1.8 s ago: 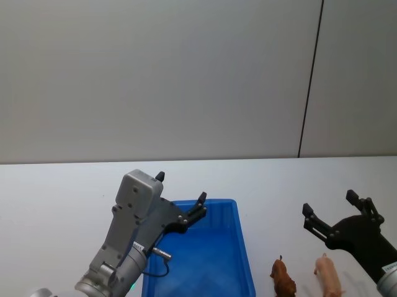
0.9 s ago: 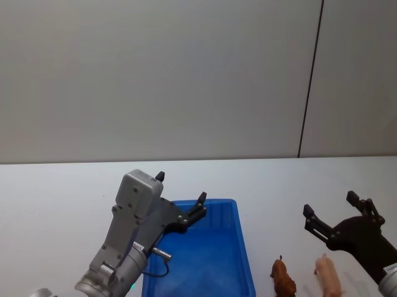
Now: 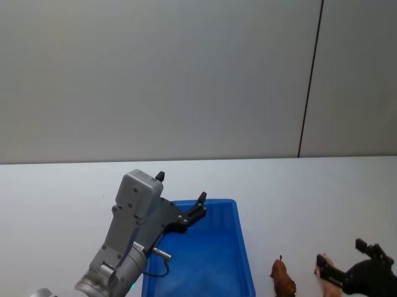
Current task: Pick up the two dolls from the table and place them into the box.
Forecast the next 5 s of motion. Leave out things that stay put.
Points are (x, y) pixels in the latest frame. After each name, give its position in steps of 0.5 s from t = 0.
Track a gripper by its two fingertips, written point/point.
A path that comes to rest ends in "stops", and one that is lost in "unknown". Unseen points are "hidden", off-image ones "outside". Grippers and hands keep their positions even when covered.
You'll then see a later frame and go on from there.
pink toy pig: (328, 277) (328, 277) (328, 276) (329, 258) (319, 233) (284, 209) (232, 226) (185, 268) stops
right gripper: (319, 256)/(358, 241) (313, 279)/(350, 263) (315, 286)/(340, 276) (318, 268)/(342, 263) (309, 243)/(332, 240) (274, 220)/(297, 215) (233, 222)/(257, 210) (213, 232)/(240, 209) (238, 238)/(268, 215) (262, 263)/(294, 240) (274, 281)/(306, 258)

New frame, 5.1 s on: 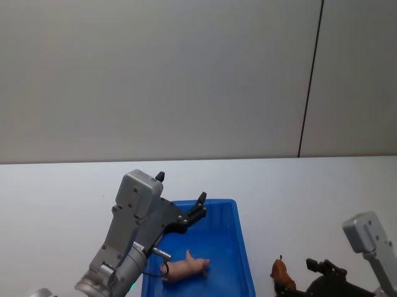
brown toy lion: (283, 280) (287, 279) (287, 262) (269, 232) (223, 225) (181, 244) stops
left gripper: (163, 173)/(204, 193) (163, 173)/(204, 193) (163, 173)/(204, 193) (163, 173)/(204, 193) (163, 173)/(204, 193) (163, 173)/(204, 193) (163, 173)/(204, 193) (156, 175)/(198, 196) (118, 200)/(161, 219) (88, 230)/(132, 248) (80, 260)/(123, 277)
right gripper: (277, 285)/(308, 262) (280, 287)/(301, 273) (280, 274)/(298, 261) (261, 245)/(280, 231) (231, 232)/(253, 214) (215, 242)/(244, 217) (244, 243)/(275, 218) (264, 244)/(294, 220) (270, 245)/(300, 221) (272, 245)/(303, 221) (273, 246)/(304, 221)

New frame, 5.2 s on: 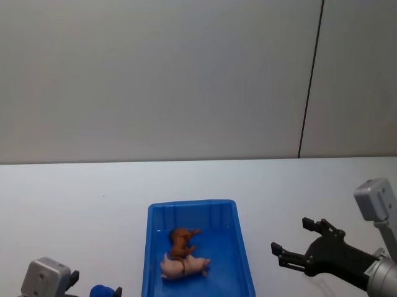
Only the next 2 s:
small blue toy: (102, 295) (102, 295) (101, 293) (101, 276) (124, 235)
left gripper: (76, 272)/(120, 288) (81, 282)/(121, 296) (87, 281)/(119, 294) (93, 262)/(117, 274) (119, 220)/(139, 234)

